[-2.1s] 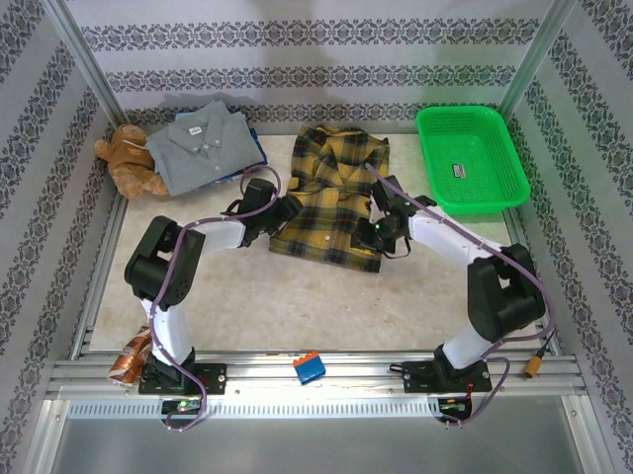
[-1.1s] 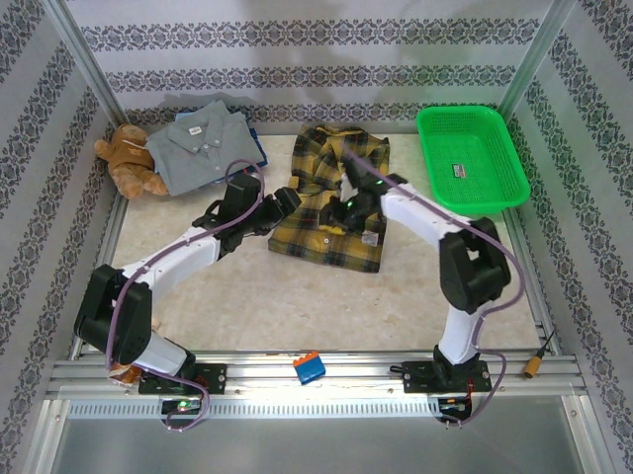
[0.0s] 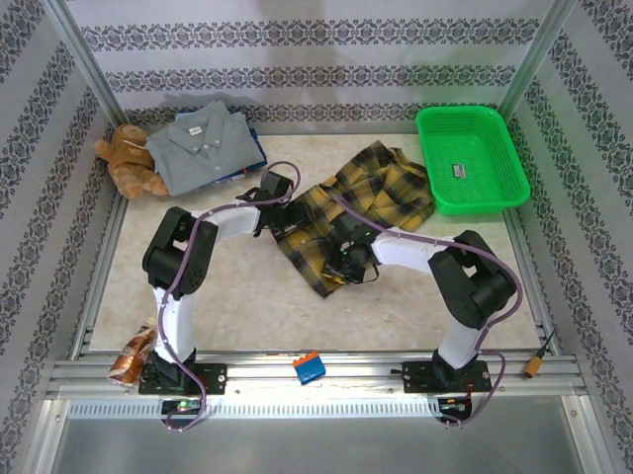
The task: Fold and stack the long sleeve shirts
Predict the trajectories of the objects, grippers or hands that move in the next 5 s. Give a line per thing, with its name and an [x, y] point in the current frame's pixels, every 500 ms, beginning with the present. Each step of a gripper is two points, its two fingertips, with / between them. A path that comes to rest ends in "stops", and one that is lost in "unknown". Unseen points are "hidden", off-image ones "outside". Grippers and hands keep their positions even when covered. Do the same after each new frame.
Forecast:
yellow plaid shirt: [354, 215] [341, 217] [335, 219] [334, 219] [334, 218] [334, 216] [337, 211] [341, 206] [341, 206] [340, 206] [312, 233]
robot's left gripper: [294, 226]/[308, 218] [272, 213]/[292, 204] [246, 240]/[265, 225] [249, 259]/[265, 242] [249, 258]/[265, 241] [251, 261]/[267, 244] [254, 265]/[270, 248] [270, 249]/[282, 231] [276, 237]/[285, 221] [284, 229]/[286, 226] [247, 239]/[249, 237]
robot's right gripper: [326, 275]/[333, 278] [275, 267]/[288, 277] [301, 214]/[314, 217] [320, 239]/[333, 236] [331, 240]/[337, 238] [327, 215]/[327, 215] [338, 211]/[339, 210] [343, 216]/[345, 215] [345, 217]/[348, 215] [347, 218]/[350, 216] [340, 239]/[350, 239]

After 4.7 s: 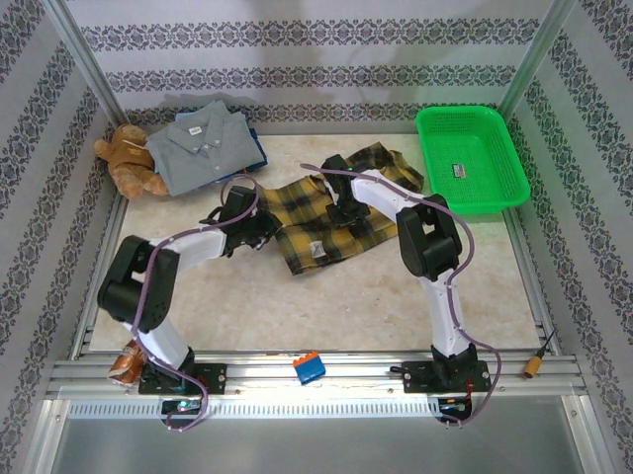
yellow plaid shirt: [338, 206] [295, 252] [275, 261] [256, 270] [253, 270] [253, 268] [251, 272] [250, 275] [248, 275] [249, 274] [255, 275]
robot's left gripper: [276, 228]/[278, 225] [228, 249]/[230, 247] [216, 252]/[219, 251] [212, 238]/[215, 237] [214, 234]/[217, 233] [213, 236]/[216, 235] [198, 238]/[201, 239] [197, 242]/[200, 243] [204, 243]/[207, 243] [215, 241]/[218, 241] [228, 244]/[231, 244]
robot's right gripper: [344, 225]/[351, 223] [318, 240]/[325, 240] [270, 252]/[270, 252] [246, 265]/[246, 266] [244, 260]/[245, 260] [265, 235]/[269, 237] [275, 242]/[278, 243] [236, 272]/[237, 272] [222, 271]/[223, 271] [233, 252]/[237, 255] [295, 231]/[301, 235]

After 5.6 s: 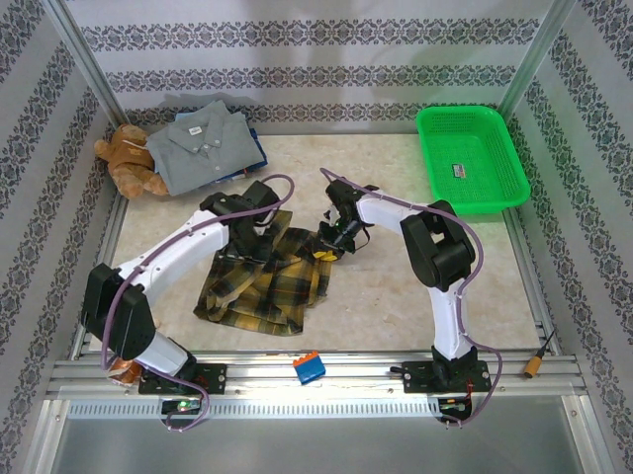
yellow plaid shirt: [265, 278] [268, 284] [272, 289] [277, 287] [284, 281] [289, 276] stops
robot's left gripper: [256, 257]/[259, 258] [270, 268]/[273, 268] [281, 271]/[288, 270] [304, 253]/[320, 246] [243, 266]/[262, 252] [246, 281]/[263, 267] [249, 283]/[266, 271] [247, 283]/[265, 271] stops
robot's right gripper: [317, 256]/[323, 259] [315, 257]/[320, 259] [313, 257]/[318, 259] [337, 245]/[349, 251] [345, 268]/[364, 273] [335, 287]/[360, 293] [334, 285]/[360, 292] [320, 266]/[348, 270] [322, 273]/[351, 276] [313, 276]/[341, 278] [316, 275]/[332, 276]

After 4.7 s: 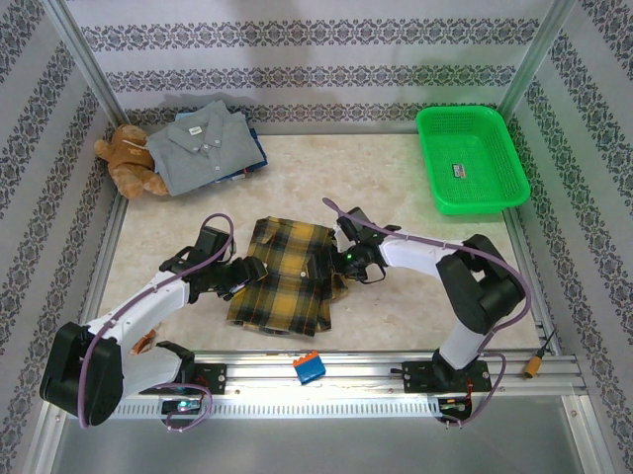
yellow plaid shirt: [288, 276] [297, 270] [358, 234] [396, 210] [317, 255] [318, 249] [397, 168] [345, 225] [316, 256] [313, 263] [313, 265]
robot's left gripper: [245, 286]/[263, 274] [237, 275]/[259, 261] [202, 216]/[231, 199] [203, 212]/[232, 195] [201, 230]/[229, 213] [196, 225]/[223, 207] [201, 215]/[227, 197] [201, 225]/[229, 209] [202, 231]/[229, 215] [208, 210]/[234, 193] [294, 224]/[301, 223]
robot's right gripper: [312, 275]/[339, 277] [323, 274]/[324, 274] [378, 227]/[379, 227] [413, 195]/[414, 194] [310, 274]/[310, 274] [318, 248]/[318, 248] [391, 168]/[391, 167] [329, 245]/[329, 245] [299, 289]/[306, 274] [279, 283]/[304, 268] [344, 281]/[349, 281]

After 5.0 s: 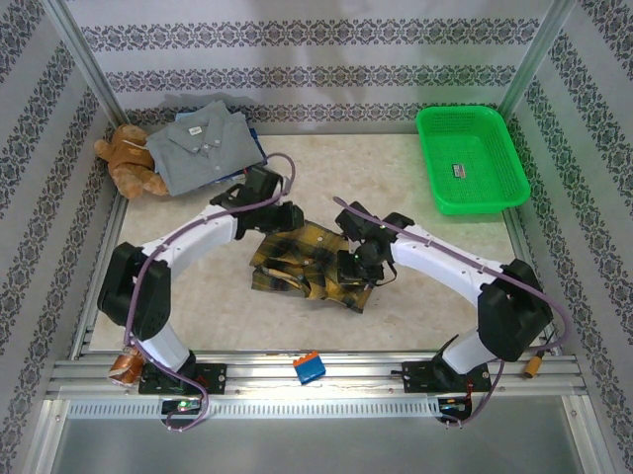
yellow plaid shirt: [313, 265] [311, 269] [313, 272] [311, 269] [305, 255] [294, 248] [291, 245] [297, 238] [307, 226] [316, 214] [315, 196]
robot's left gripper: [294, 222]/[301, 221] [289, 271]/[293, 271] [295, 226]/[305, 224] [288, 259]/[293, 257] [300, 208]/[304, 207] [321, 178]/[336, 174] [239, 206]/[258, 187] [259, 299]/[276, 277] [267, 292]/[280, 274] [292, 249]/[296, 245] [283, 204]/[284, 204]
robot's right gripper: [343, 280]/[349, 281] [355, 298]/[360, 298] [344, 246]/[353, 247] [352, 262]/[356, 263] [331, 276]/[338, 278] [284, 269]/[297, 279] [320, 228]/[351, 237] [342, 248]/[374, 245] [352, 257]/[382, 252] [356, 263]/[385, 259] [363, 260]/[391, 256]

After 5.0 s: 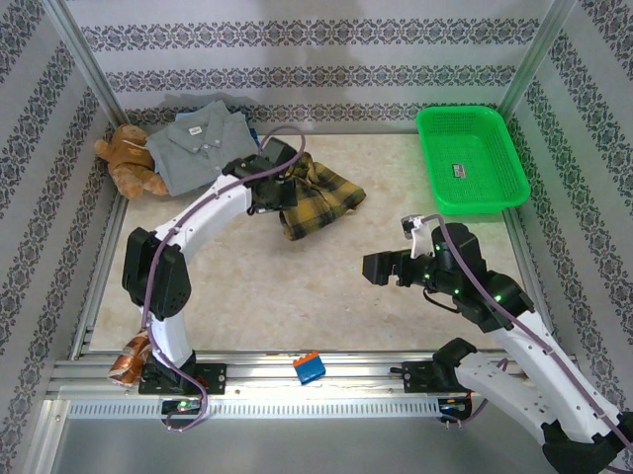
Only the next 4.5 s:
yellow plaid shirt: [315, 196] [288, 168] [269, 140] [246, 119] [228, 110] [209, 126] [198, 136] stops
robot's left gripper: [284, 203]/[284, 203] [272, 151]/[273, 151] [250, 123]/[251, 123] [231, 98]/[232, 98] [177, 97]/[178, 97] [142, 152]/[162, 145] [112, 131]/[143, 113] [161, 183]/[190, 169] [178, 224]/[211, 219] [191, 224]/[223, 225]
robot's right gripper: [362, 260]/[391, 256] [362, 253]/[391, 251] [360, 252]/[390, 250] [357, 248]/[386, 246] [356, 246]/[385, 247] [353, 246]/[383, 252] [363, 237]/[393, 242] [390, 238]/[423, 242] [429, 237]/[463, 247] [413, 220]/[447, 222]

